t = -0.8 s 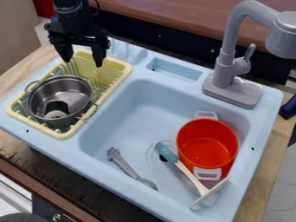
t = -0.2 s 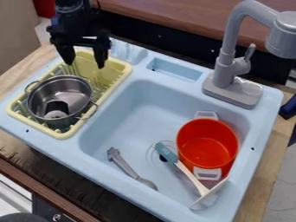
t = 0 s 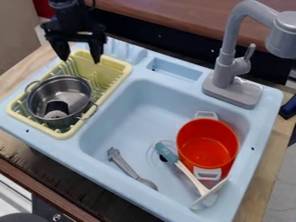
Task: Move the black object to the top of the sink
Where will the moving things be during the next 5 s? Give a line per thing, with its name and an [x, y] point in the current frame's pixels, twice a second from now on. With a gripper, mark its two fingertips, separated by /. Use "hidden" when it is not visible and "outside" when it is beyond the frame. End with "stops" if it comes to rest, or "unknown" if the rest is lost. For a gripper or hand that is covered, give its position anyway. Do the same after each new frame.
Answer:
black and white toy sushi roll: [56, 111] [56, 111] [56, 111] [56, 111] [56, 111] [56, 111] [56, 111] [67, 104] [83, 93] [100, 82] [121, 75]
black robot gripper: [64, 60]/[97, 63] [50, 74]/[85, 75] [40, 86]/[78, 85] [37, 94]/[76, 92] [34, 102]/[74, 99] [36, 109]/[75, 106] [40, 114]/[76, 111] [53, 108]/[84, 105] [71, 94]/[99, 92] [89, 81]/[114, 80] [111, 75]/[134, 73]

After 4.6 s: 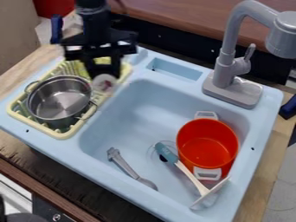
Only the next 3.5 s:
black and white toy sushi roll: [104, 79] [125, 73] [147, 68] [157, 65] [166, 64] [174, 66] stops
black robot gripper: [93, 79]/[117, 77] [115, 74]/[138, 72] [137, 69]/[158, 67] [147, 66]/[168, 65] [154, 65]/[178, 65] [153, 69]/[184, 67] [140, 73]/[174, 71] [127, 75]/[164, 75]

